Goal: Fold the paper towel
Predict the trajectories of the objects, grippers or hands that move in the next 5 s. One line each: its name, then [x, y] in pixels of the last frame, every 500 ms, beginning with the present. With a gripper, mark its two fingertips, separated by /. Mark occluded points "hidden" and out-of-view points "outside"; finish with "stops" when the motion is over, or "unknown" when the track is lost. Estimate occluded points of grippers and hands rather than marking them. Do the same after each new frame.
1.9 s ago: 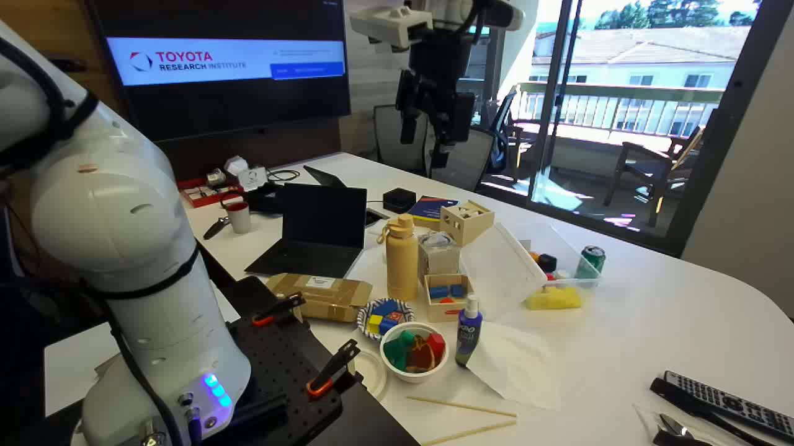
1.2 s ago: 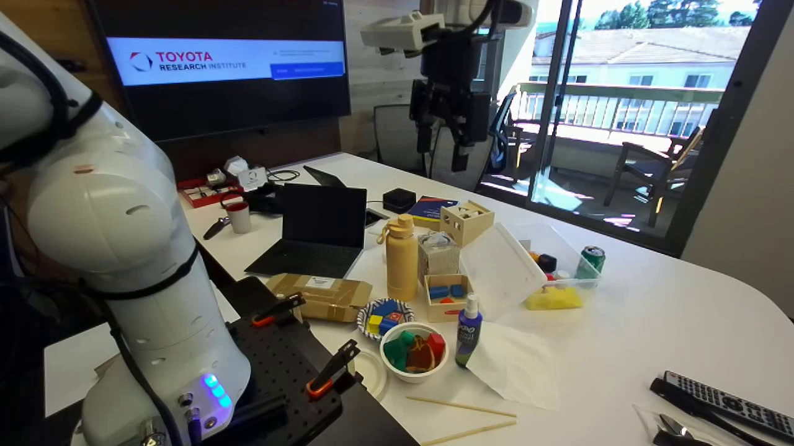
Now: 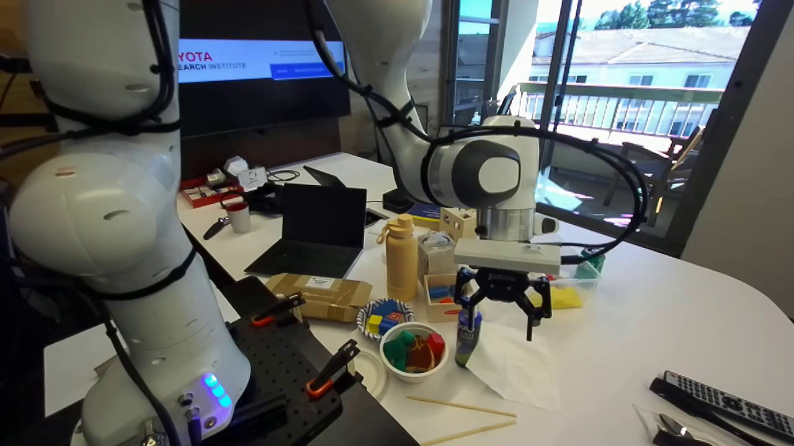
gripper: [528, 335]/[475, 326] [516, 356]/[468, 343] [503, 360]/[458, 345] [505, 377]/[463, 360] [509, 383]/[467, 363] [504, 379]/[464, 360] [499, 383]/[470, 369] [489, 379]/[483, 376] [502, 383]/[502, 383] [503, 380]/[502, 380] [496, 385]/[495, 385]

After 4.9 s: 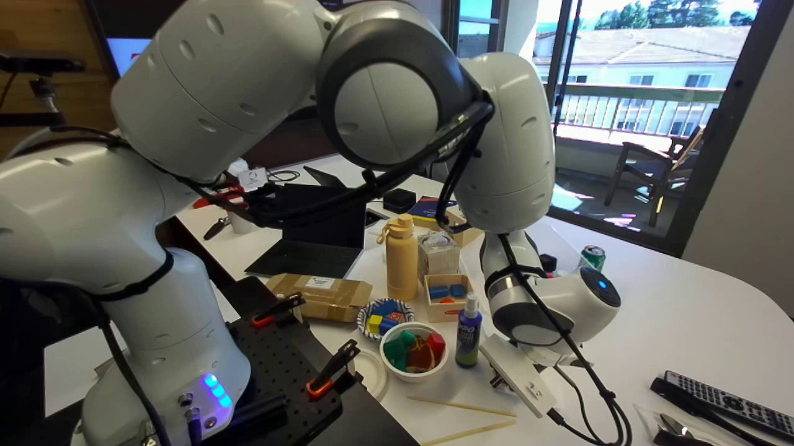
white paper towel: [524, 365] [531, 366] [537, 367] [544, 368] [545, 368] [546, 368] [546, 369] [546, 369] [547, 371] [549, 375] [549, 383]
gripper: [496, 384]/[495, 384] [506, 385]/[506, 385] [515, 384]/[513, 382] [533, 395]/[519, 372] [576, 407]/[544, 364] [554, 419]/[527, 375] [544, 426]/[521, 382] [542, 415]/[528, 388] [536, 399]/[534, 397] [548, 409]/[546, 407] [551, 415]/[550, 413]

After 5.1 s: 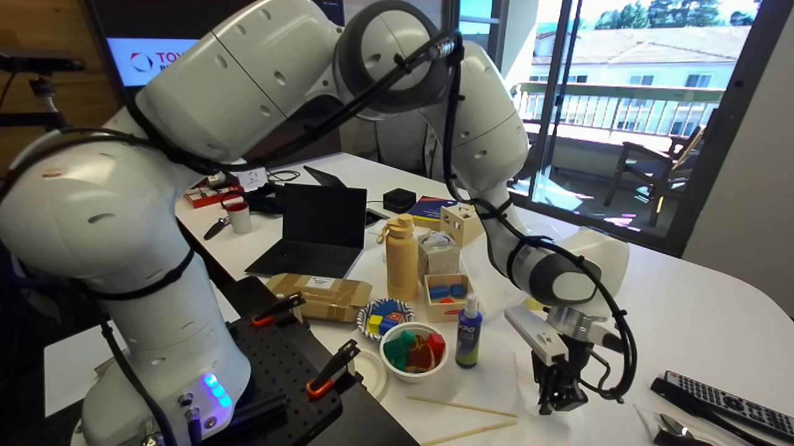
white paper towel: [550, 385] [537, 388] [528, 387] [524, 385] [523, 384] [522, 383] [520, 379] [518, 374] [515, 370] [511, 366] [509, 362]
gripper: [546, 414]/[545, 412] [531, 410]/[529, 409] [525, 400]/[523, 399] [519, 396]/[517, 395] [521, 395]/[519, 394] [522, 385]/[520, 385] [515, 373]/[514, 372] [512, 365]/[510, 365] [506, 361]/[504, 361] [501, 357]/[500, 357] [499, 351]/[498, 351]

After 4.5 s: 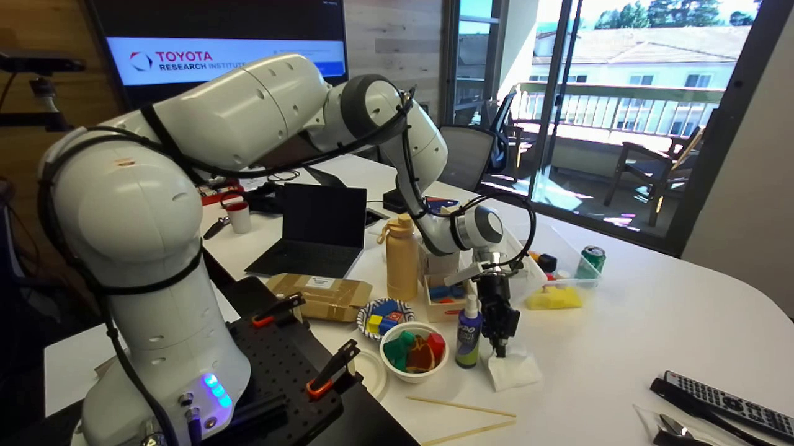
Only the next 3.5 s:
white paper towel: [511, 365] [509, 361] [507, 357] [505, 353] stops
gripper: [501, 357]/[500, 357] [499, 350]/[498, 350] [496, 344]/[494, 344] [501, 343]/[489, 345] [513, 339]/[488, 341] [520, 343]/[494, 339] [529, 337]/[500, 328] [538, 326]/[506, 310]

